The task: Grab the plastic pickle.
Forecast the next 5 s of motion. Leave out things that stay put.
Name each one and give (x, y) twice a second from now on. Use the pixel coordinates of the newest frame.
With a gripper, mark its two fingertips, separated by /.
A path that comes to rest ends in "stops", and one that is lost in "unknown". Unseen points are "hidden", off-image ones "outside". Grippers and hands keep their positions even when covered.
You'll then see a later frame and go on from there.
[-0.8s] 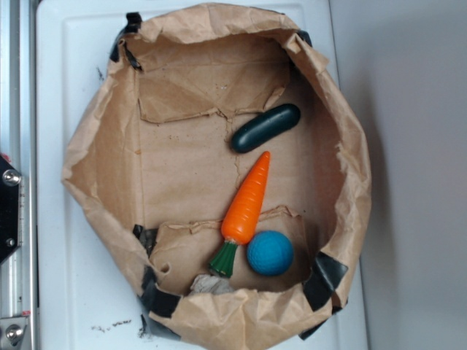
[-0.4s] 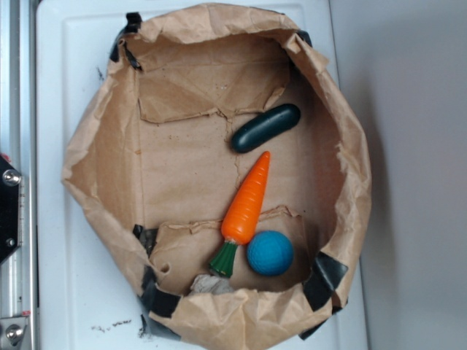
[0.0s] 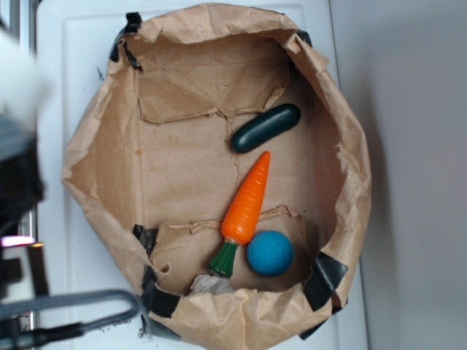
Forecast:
black robot gripper: outside outside outside (266, 165)/(249, 94) (268, 166)/(247, 97) (280, 161)/(256, 97) (288, 154)/(264, 93) (287, 152)/(263, 93) (278, 153)/(254, 96) (267, 152)/(246, 101) (257, 149)/(239, 108)

